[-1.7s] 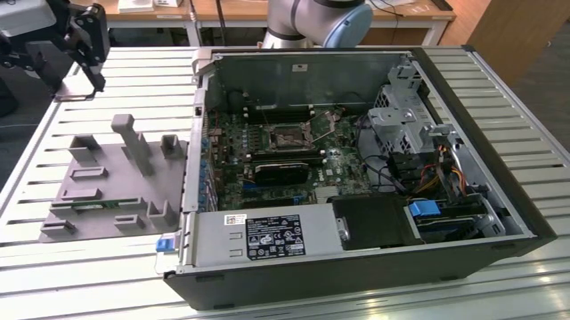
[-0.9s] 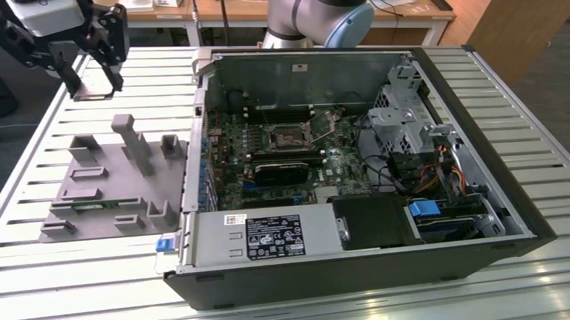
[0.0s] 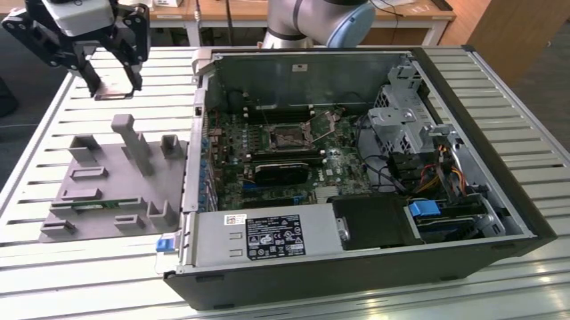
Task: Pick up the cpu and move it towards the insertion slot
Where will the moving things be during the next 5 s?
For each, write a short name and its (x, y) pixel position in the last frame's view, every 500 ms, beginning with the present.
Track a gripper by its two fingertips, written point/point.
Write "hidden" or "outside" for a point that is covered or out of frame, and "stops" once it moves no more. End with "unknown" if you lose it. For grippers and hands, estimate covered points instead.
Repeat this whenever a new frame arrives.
square CPU chip: (113, 87) (122, 87) (132, 87) (144, 86) (155, 85) (166, 85) (177, 85) (190, 84) (204, 84) (218, 83) (231, 83)
gripper: (137, 85)/(101, 88) (146, 85)/(111, 88) (155, 85)/(120, 87) (166, 85)/(131, 87) (177, 84)/(143, 87) (187, 84)/(153, 86) (197, 84)/(164, 86) (208, 84)/(174, 86) (220, 83)/(186, 86) (234, 83)/(201, 85) (249, 83)/(216, 85)

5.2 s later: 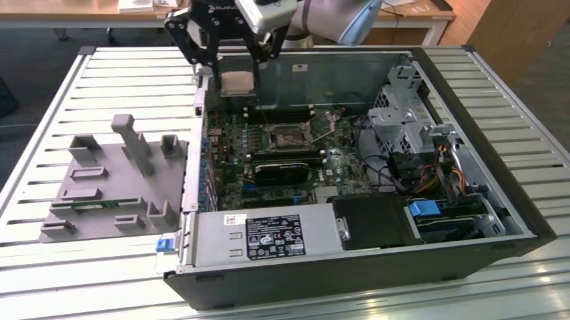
square CPU chip: (237, 83) (253, 82) (269, 82) (285, 82) (293, 81) (299, 80) (305, 79) (310, 78) (308, 74) (306, 71) (304, 67)
gripper: (255, 83)/(223, 85) (271, 82)/(239, 84) (286, 82)/(255, 84) (301, 82)/(269, 84) (313, 82)/(282, 84) (322, 81)/(291, 83) (325, 80)/(295, 81) (324, 77)/(295, 79) (322, 72)/(293, 74) (320, 69)/(292, 70) (318, 66)/(291, 68)

